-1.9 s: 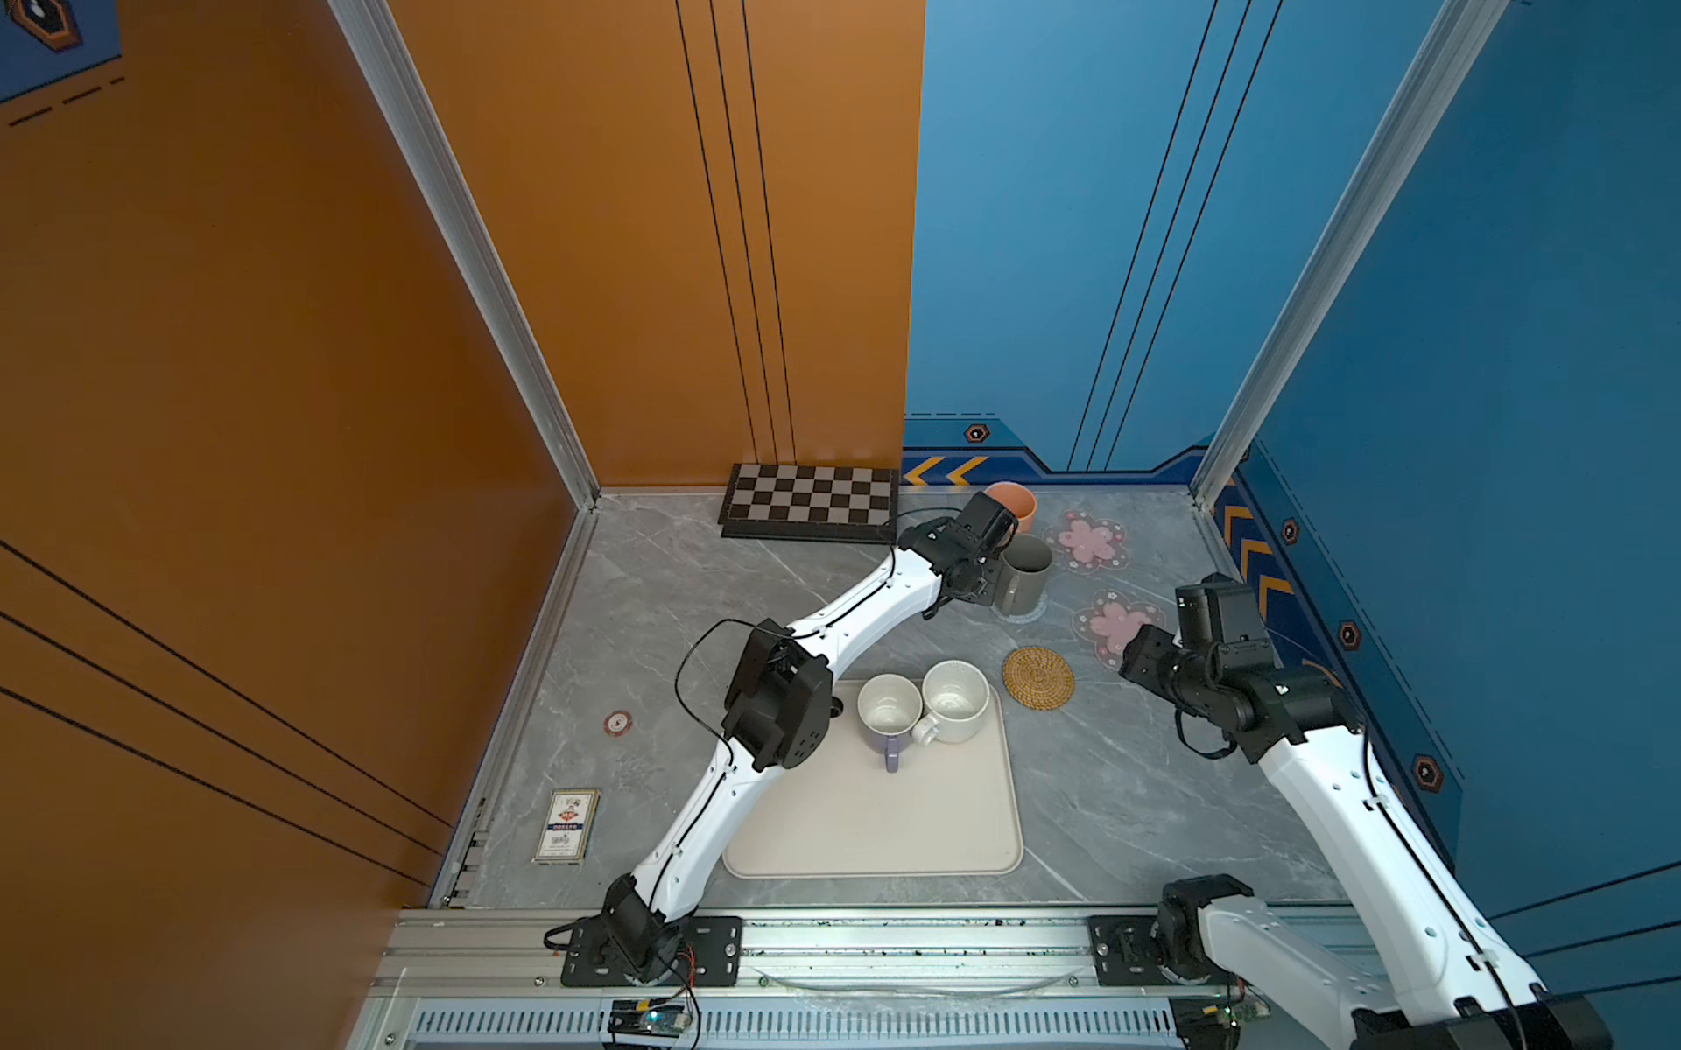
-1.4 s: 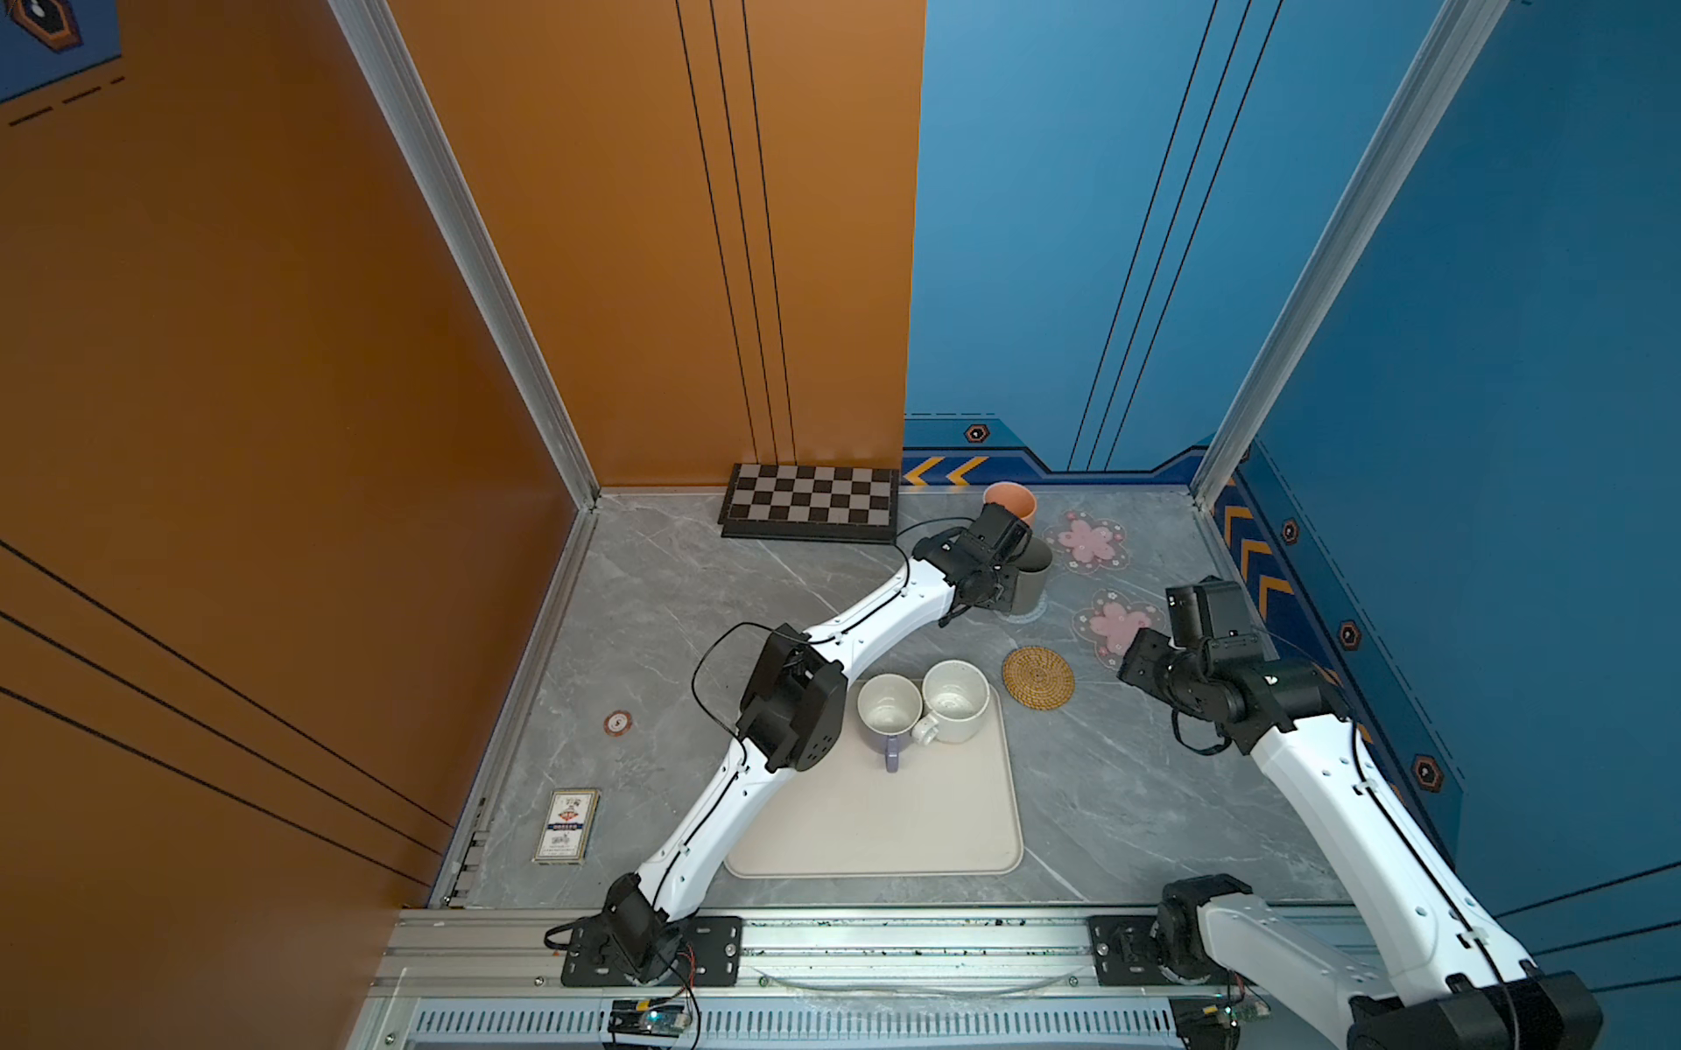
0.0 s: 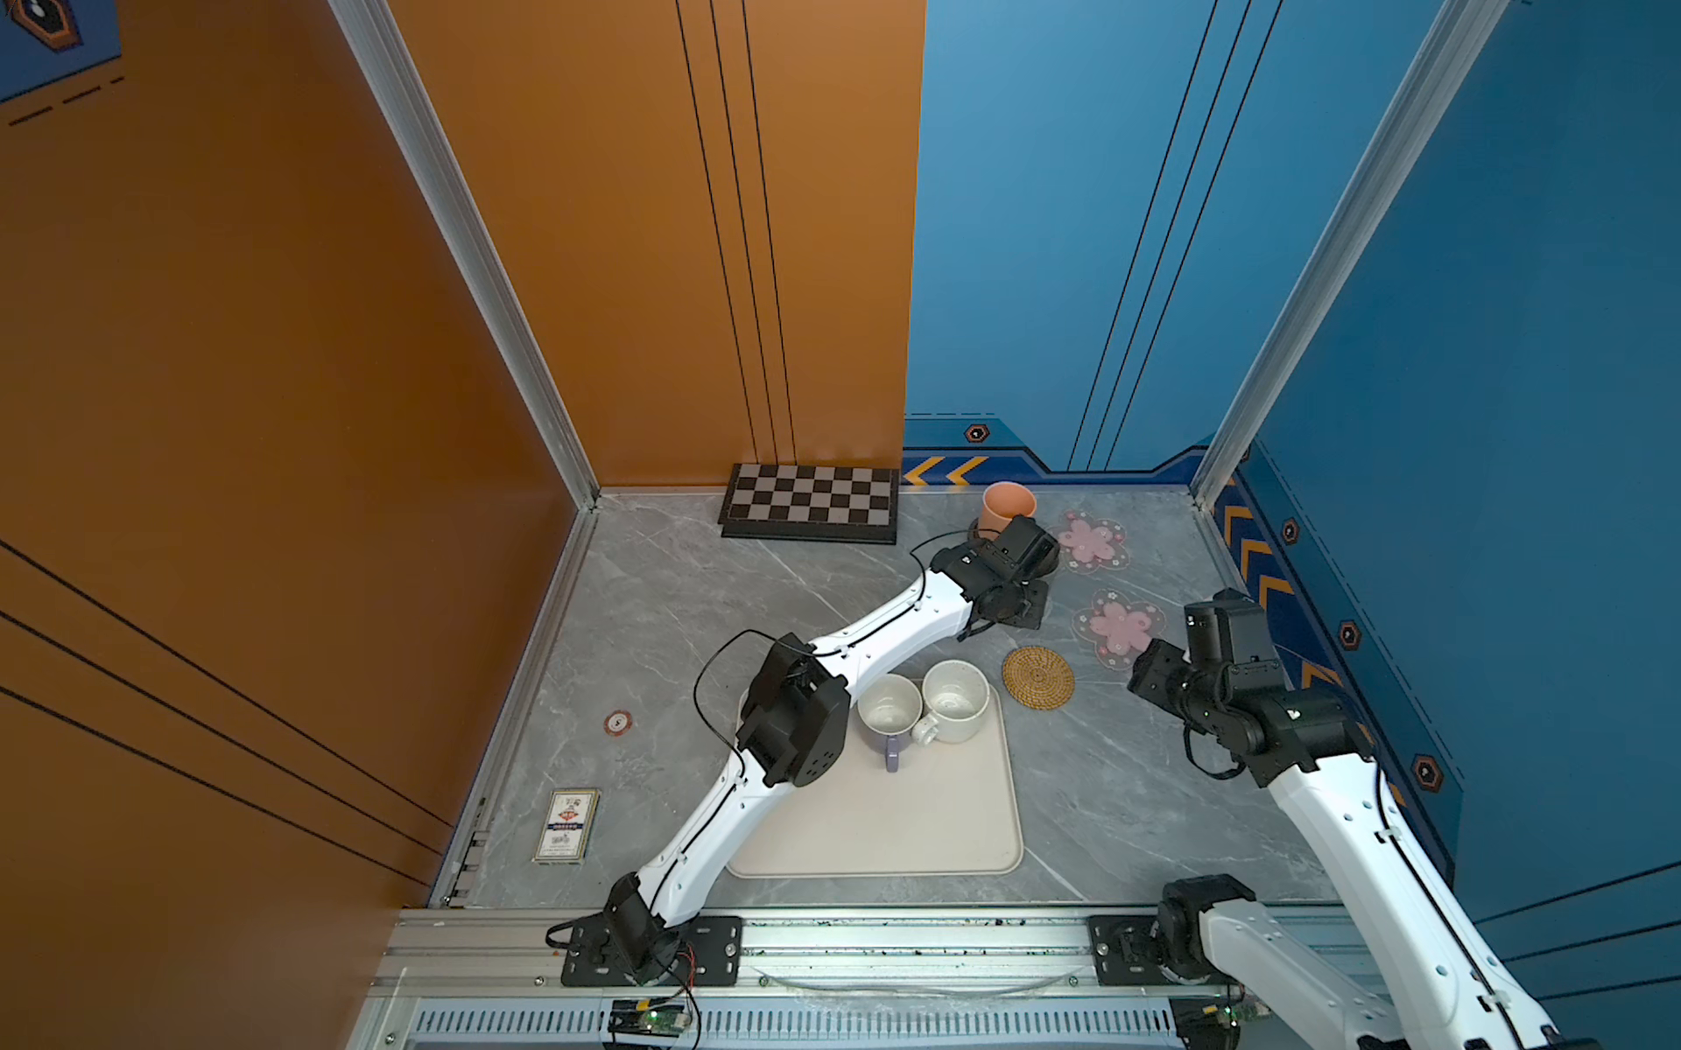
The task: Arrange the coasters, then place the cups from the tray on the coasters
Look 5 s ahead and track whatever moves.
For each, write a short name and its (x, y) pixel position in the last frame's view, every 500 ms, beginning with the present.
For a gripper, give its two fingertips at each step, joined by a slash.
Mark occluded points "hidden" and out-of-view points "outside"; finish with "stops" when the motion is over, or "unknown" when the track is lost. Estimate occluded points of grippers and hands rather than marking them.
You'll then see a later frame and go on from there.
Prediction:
robot's left gripper: (1020, 603)/(1027, 605) (875, 507)/(893, 510) (756, 583)/(781, 583) (766, 607)/(788, 606) (767, 626)/(789, 626) (757, 638)/(780, 637) (756, 640)/(779, 640) (756, 643)/(779, 642) (765, 646)/(788, 646) stops
robot's right gripper: (1138, 663)/(1179, 685) (1112, 652)/(1152, 670) (1048, 658)/(1090, 670) (1002, 746)/(1045, 751) (934, 769)/(971, 771) (903, 750)/(935, 753) (913, 737)/(938, 741) (931, 737)/(953, 742) (953, 732)/(978, 739) (951, 734)/(984, 738) (952, 742)/(970, 742)

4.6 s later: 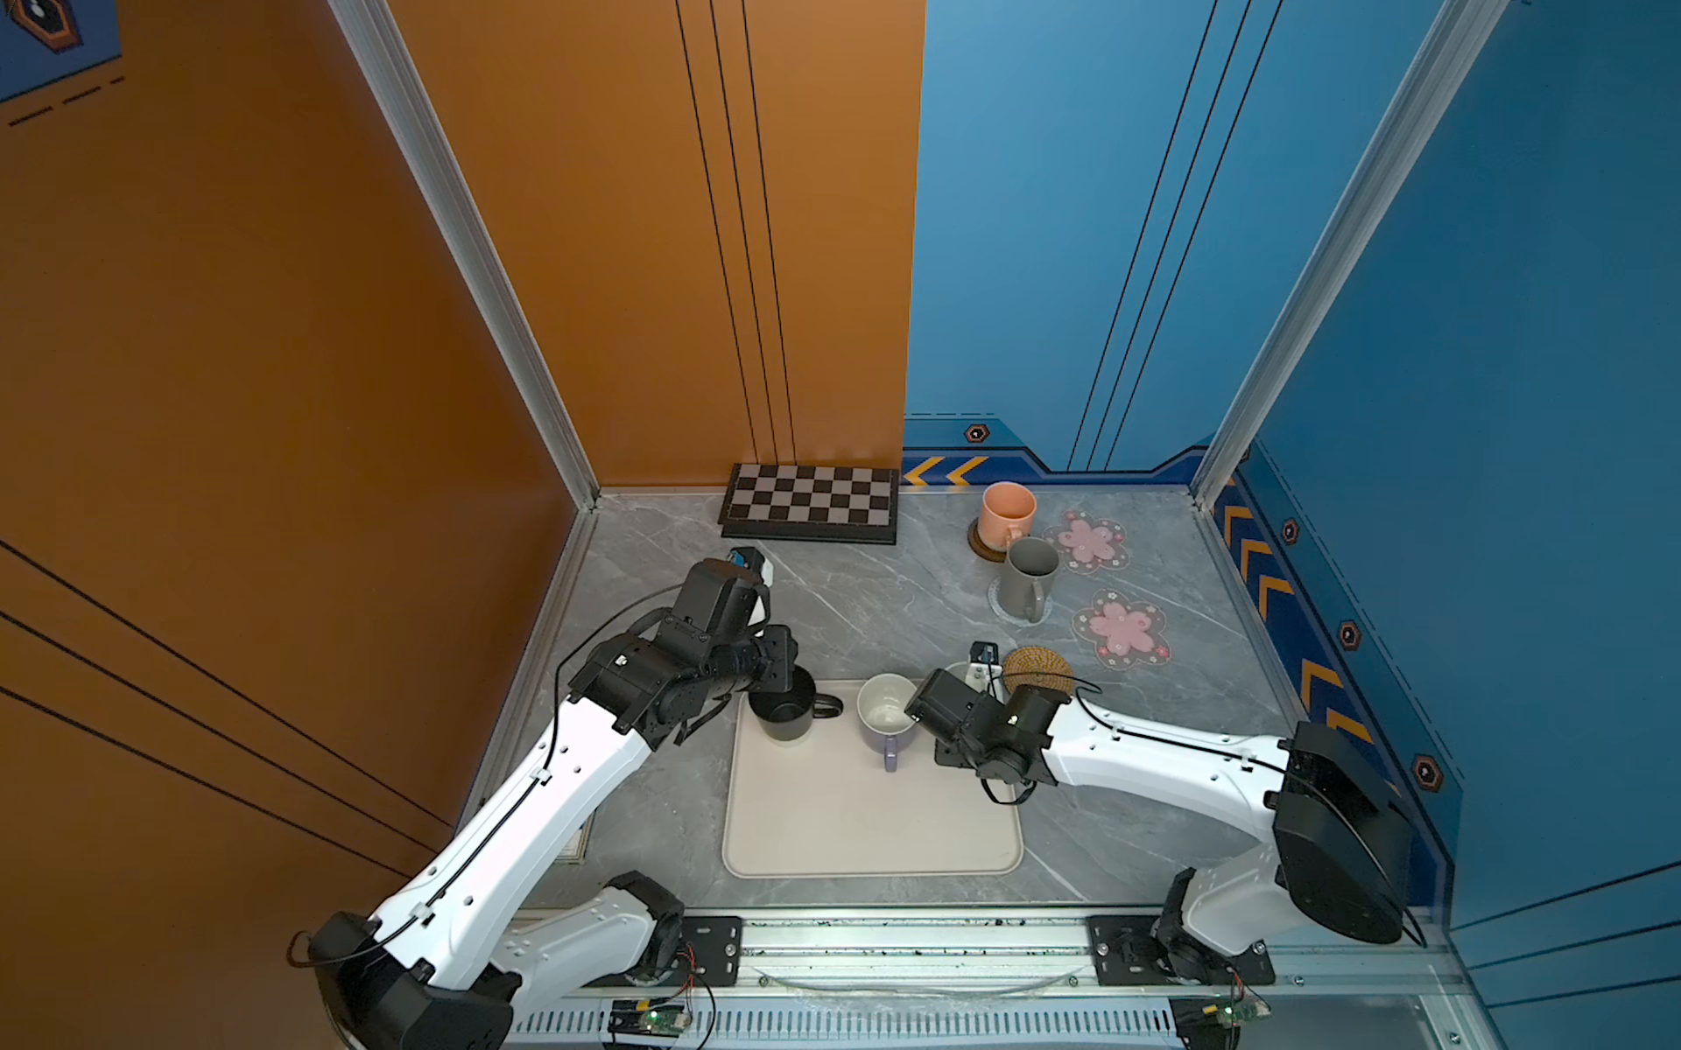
white mug: (967, 698) (961, 698) hidden hidden (1123, 635) (1137, 607) (1128, 570) (1118, 533) (1109, 522) (1101, 517) (1096, 516)
robot's left gripper: (774, 650)/(797, 650) (774, 647)/(798, 647) (783, 635)/(807, 635) (803, 612)/(826, 612) (818, 597)/(843, 598) (833, 582)/(858, 583) (847, 566)/(871, 567) (855, 545)/(875, 545) stops
robot's right gripper: (951, 733)/(983, 736) (957, 741)/(968, 741) (976, 731)/(988, 731) (1051, 703)/(1063, 705) (1134, 688)/(1147, 690) (1139, 646)/(1151, 648) (1135, 596)/(1146, 598) (1120, 558)/(1130, 559) (1108, 551)/(1117, 552) (1104, 543)/(1113, 544) (1096, 541)/(1106, 542)

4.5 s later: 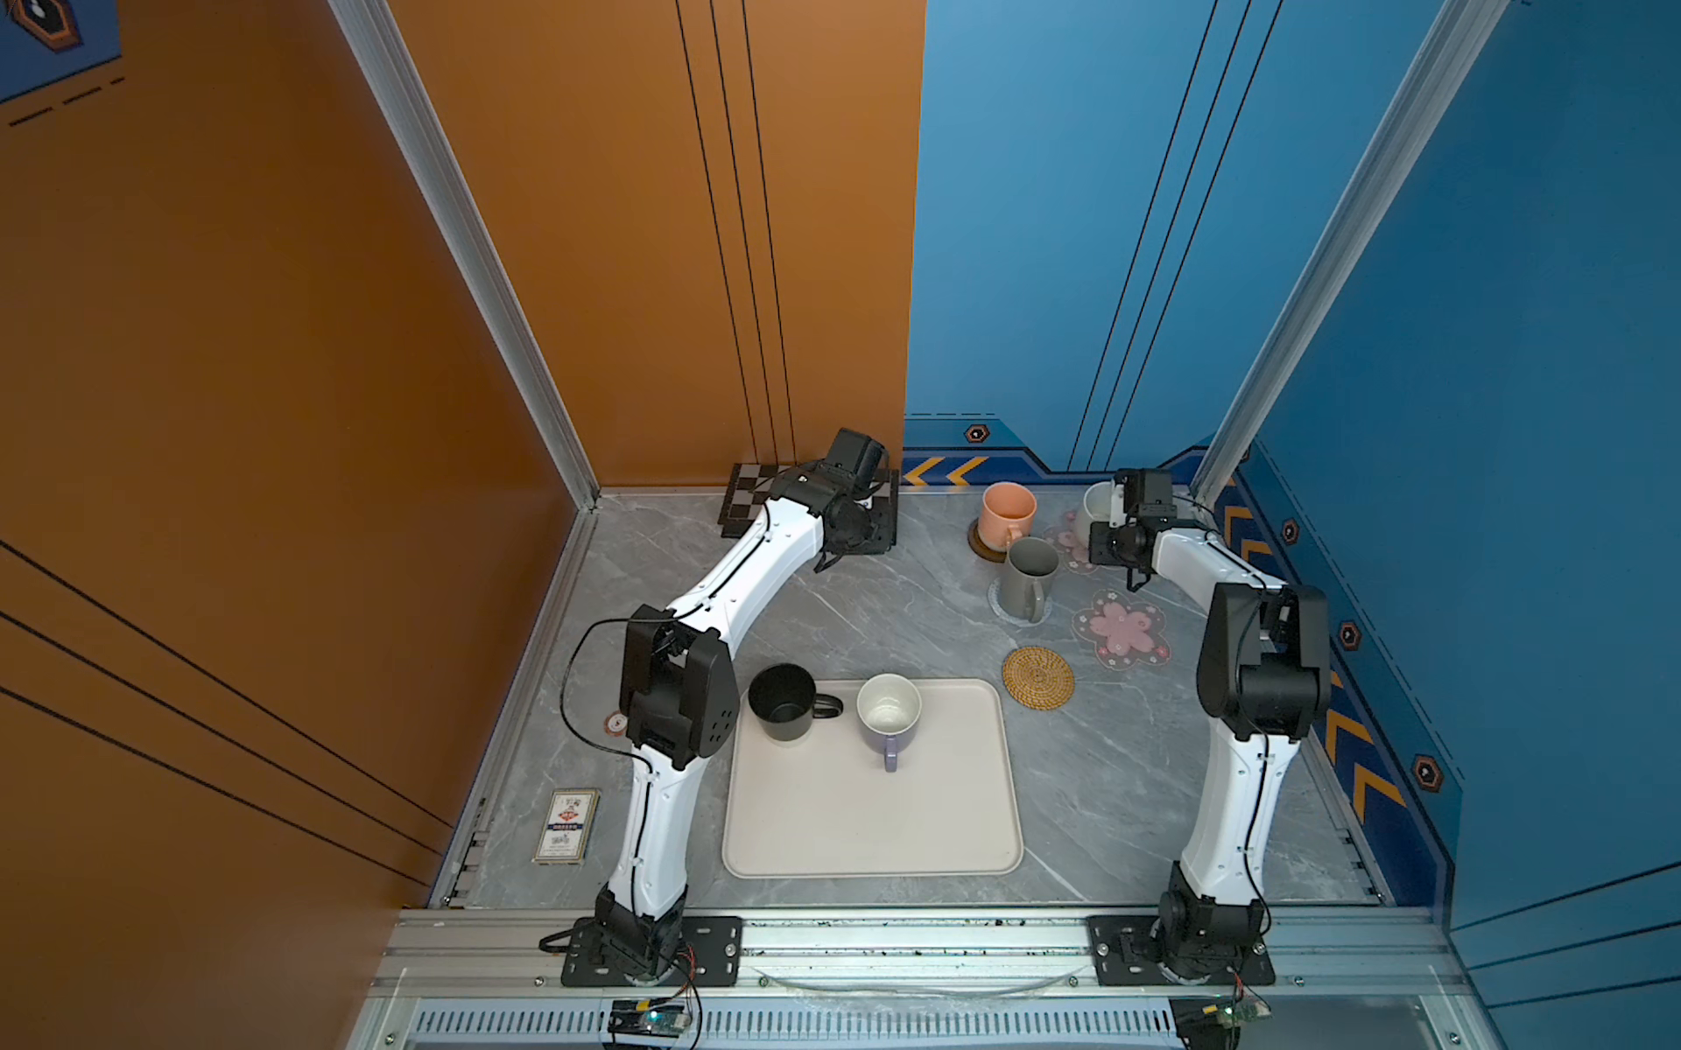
robot's left gripper: (862, 539)/(881, 538) (863, 536)/(882, 536) (864, 538)/(883, 538) (865, 539)/(884, 538) (866, 539)/(885, 539) (866, 539)/(885, 539) (867, 539)/(886, 539) (867, 540)/(886, 539) (867, 541)/(886, 540) (834, 556)/(857, 556) (771, 636)/(798, 636)
robot's right gripper: (1104, 543)/(1113, 544) (1096, 541)/(1106, 542) (1094, 541)/(1104, 541) (1096, 542)/(1106, 542) (1099, 546)/(1109, 546) (1101, 547)/(1111, 547) (1102, 547)/(1111, 548) (1099, 545)/(1115, 546) (1096, 538)/(1119, 540) (1142, 506)/(1173, 511) (1099, 585)/(1133, 589)

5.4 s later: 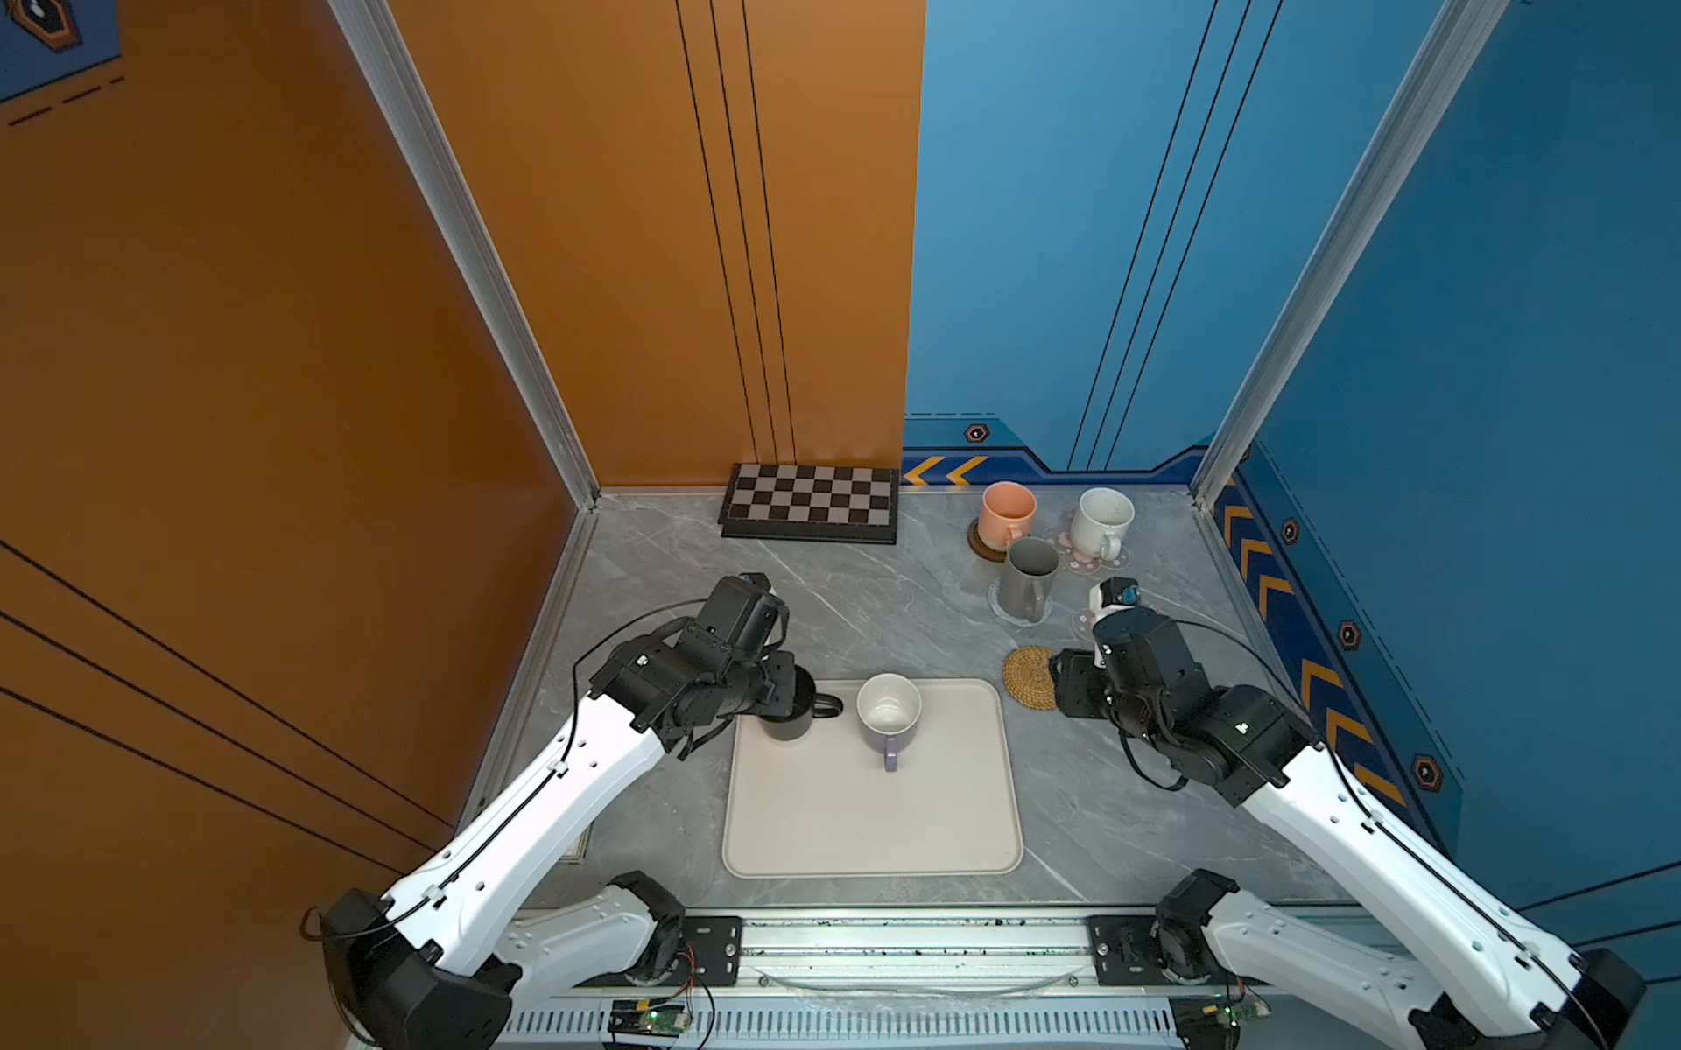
lavender mug with white interior: (888, 714) (888, 714) (888, 714) (888, 714) (888, 714) (888, 712) (891, 710) (900, 711) (934, 705) (999, 689) (1081, 670)
robot's left gripper: (762, 681)/(791, 682) (753, 688)/(788, 688) (751, 697)/(785, 695) (754, 702)/(787, 700) (757, 717)/(791, 713) (762, 722)/(795, 719) (766, 724)/(798, 722) (774, 717)/(807, 715) (784, 716)/(816, 715) (798, 707)/(829, 706) (816, 698)/(847, 697)
robot's right gripper: (1051, 664)/(1085, 667) (964, 717)/(996, 715) (899, 758)/(930, 752) (877, 765)/(907, 758) (882, 757)/(908, 752) (886, 756)/(898, 754) (895, 754)/(905, 753) (912, 758)/(921, 756) (944, 753)/(954, 751) (1009, 740)/(1019, 740) (1089, 720)/(1099, 720)

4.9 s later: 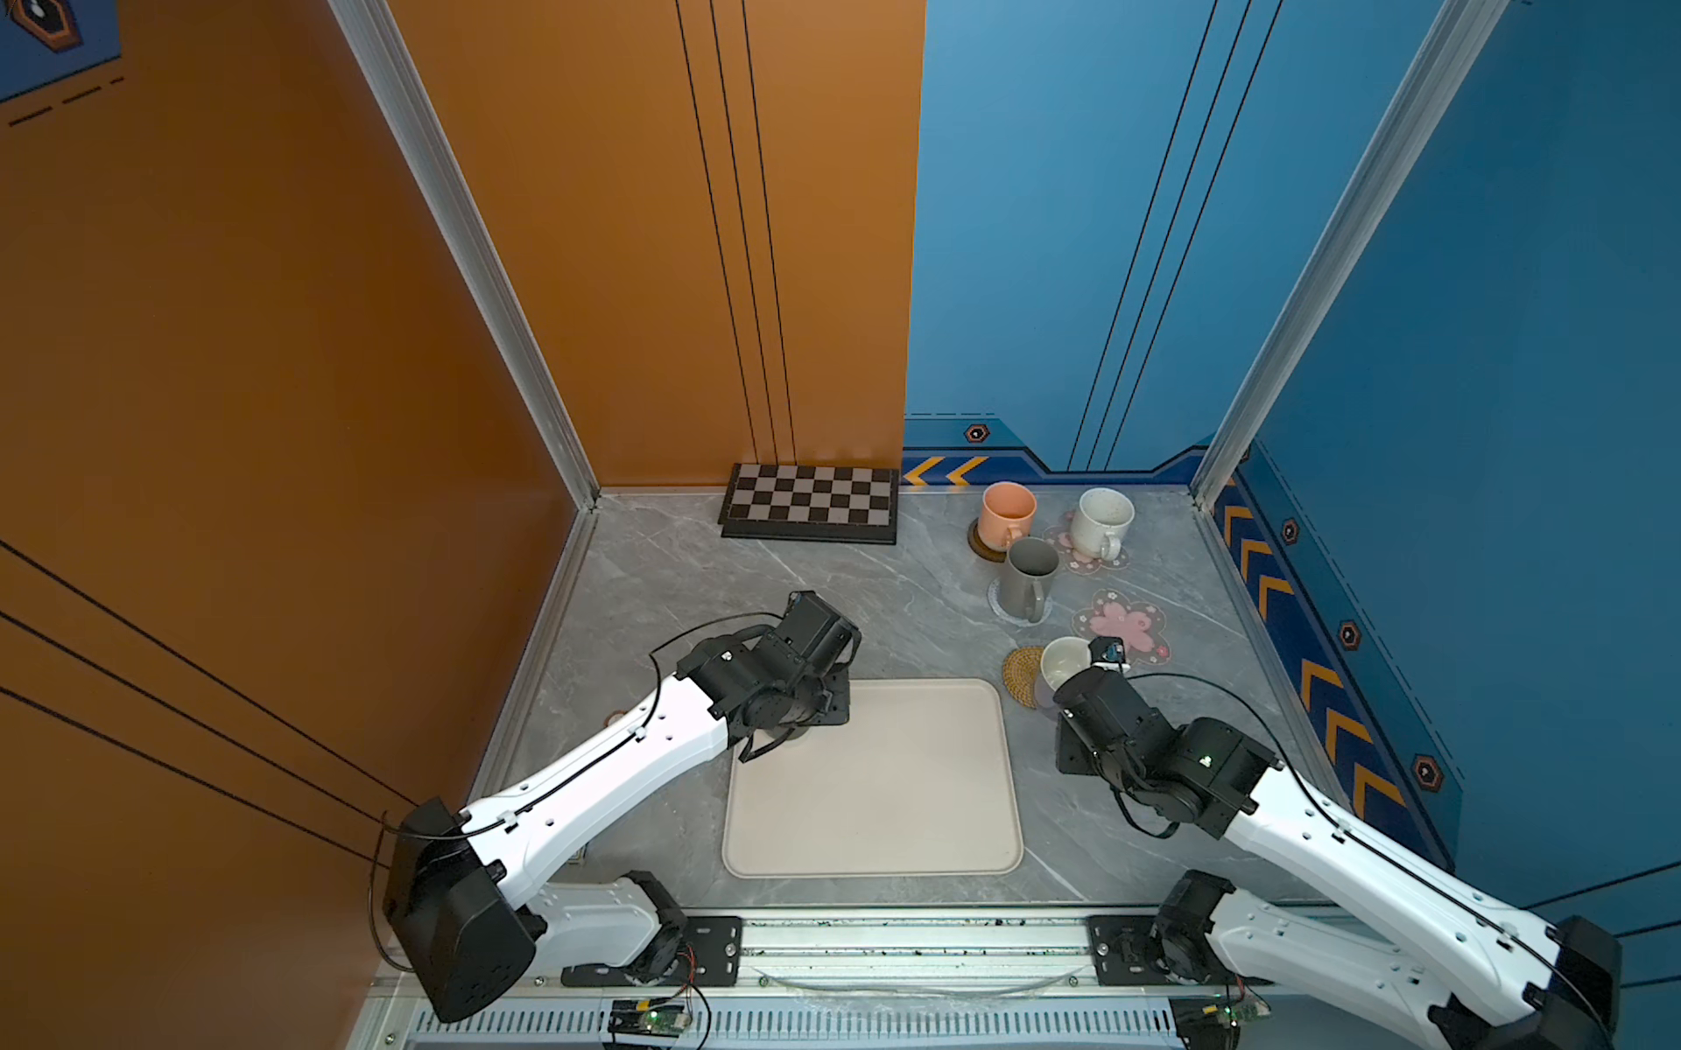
lavender mug with white interior: (1066, 675) (1122, 659) (1135, 641) (1152, 629) (1147, 619) (1153, 606) (1143, 601) stops
robot's left gripper: (811, 698)/(843, 697) (828, 693)/(859, 693) (849, 689)/(879, 689) (846, 681)/(875, 679) (863, 672)/(891, 670) (869, 659)/(895, 657) (874, 657)/(900, 655) stops
robot's right gripper: (1069, 726)/(1080, 727) (1129, 711)/(1140, 712) (1138, 687)/(1148, 688) (1153, 665)/(1163, 668) (1147, 654)/(1157, 656) (1155, 639)/(1164, 640) (1146, 634)/(1154, 635) stops

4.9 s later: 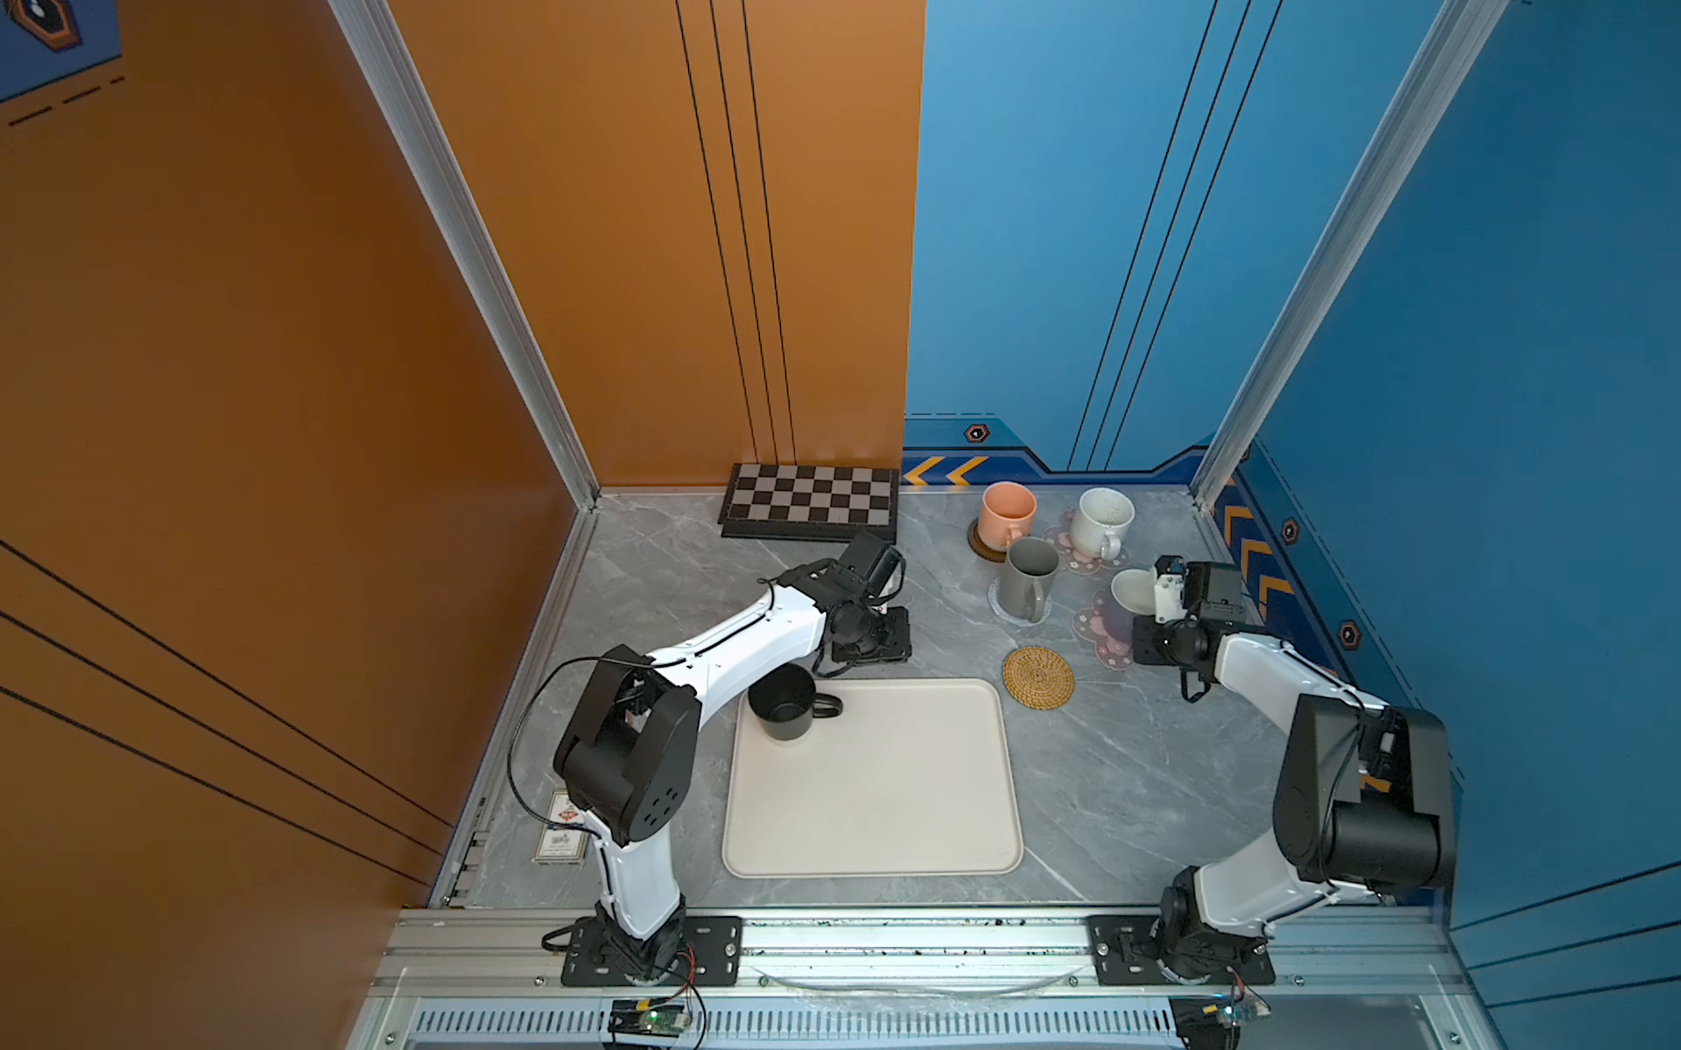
robot's left gripper: (885, 654)/(909, 651) (886, 654)/(911, 652) (885, 663)/(912, 661) (853, 690)/(883, 688) (845, 712)/(875, 711) (818, 741)/(848, 739) (843, 695)/(874, 693) (838, 695)/(867, 694) (831, 679)/(860, 677) (825, 700)/(855, 699) (788, 741)/(819, 739)
robot's right gripper: (1141, 637)/(1150, 638) (1138, 636)/(1160, 637) (1146, 615)/(1190, 620) (1104, 632)/(1150, 631) (1085, 657)/(1131, 656) (1058, 672)/(1103, 668) (1057, 671)/(1102, 667) (1054, 676)/(1097, 670) stops

